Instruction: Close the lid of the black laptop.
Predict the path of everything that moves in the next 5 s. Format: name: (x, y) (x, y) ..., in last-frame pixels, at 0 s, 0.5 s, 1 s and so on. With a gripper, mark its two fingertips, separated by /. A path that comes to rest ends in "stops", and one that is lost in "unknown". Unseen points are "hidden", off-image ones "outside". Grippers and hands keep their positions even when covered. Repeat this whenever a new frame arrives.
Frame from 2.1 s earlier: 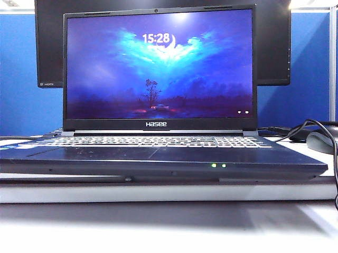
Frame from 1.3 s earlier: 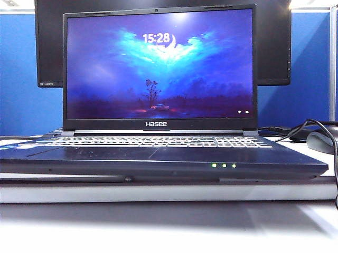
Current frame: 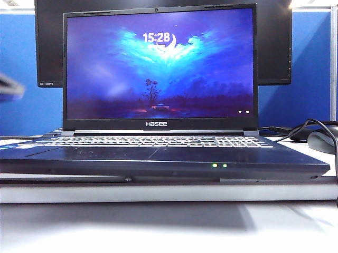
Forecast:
robot's left gripper: (24, 102)/(24, 102) (48, 66)/(48, 66) outside (54, 176)/(54, 176) (89, 179)/(89, 179) (96, 185)/(96, 185) (95, 192)/(95, 192) stops
robot's right gripper: outside outside outside outside outside (207, 5)/(207, 6) (215, 9)/(215, 9) (224, 11)/(224, 11) (230, 12)/(231, 12) (222, 13)/(222, 13) (240, 8)/(240, 8)

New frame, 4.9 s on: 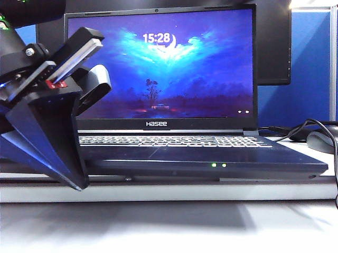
black laptop: (161, 98) (161, 98) (161, 98) (160, 95) (159, 93) (158, 92) (157, 91) stops
robot's left gripper: (94, 193)/(94, 193) (94, 194)/(94, 193) (93, 194)/(94, 193) (93, 194)/(93, 194) (94, 194)/(94, 194) (94, 194)/(94, 194) (94, 194)/(94, 194) (94, 194)/(94, 194) (92, 195)/(92, 195) (93, 195)/(93, 195) (62, 213)/(62, 213)
robot's right gripper: (233, 8)/(233, 8) (276, 19)/(276, 19) (258, 19)/(258, 19) (248, 10)/(248, 10) (219, 2)/(219, 2) (224, 11)/(224, 11) (198, 20)/(198, 20) (190, 26)/(190, 26) (182, 27)/(182, 27) (157, 28)/(157, 28) (158, 35)/(158, 35)

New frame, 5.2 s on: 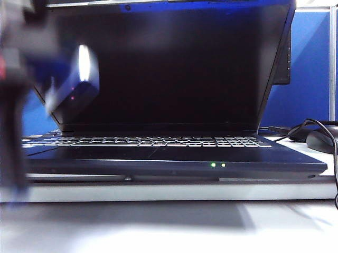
black laptop: (155, 91) (155, 91) (156, 95) (157, 107) (158, 113) (158, 119) (160, 143) (161, 153) stops
robot's left gripper: (31, 217)/(31, 217) (24, 45)/(24, 45) outside outside (73, 51)/(73, 51) (74, 65)/(74, 65) (75, 82)/(76, 82) (79, 66)/(79, 66) outside outside outside
robot's right gripper: (158, 35)/(158, 35) (158, 35)/(158, 35) (154, 41)/(154, 41) (142, 63)/(142, 63) (155, 81)/(155, 81) (160, 89)/(160, 89) (176, 116)/(176, 116) (166, 108)/(166, 108) outside outside outside

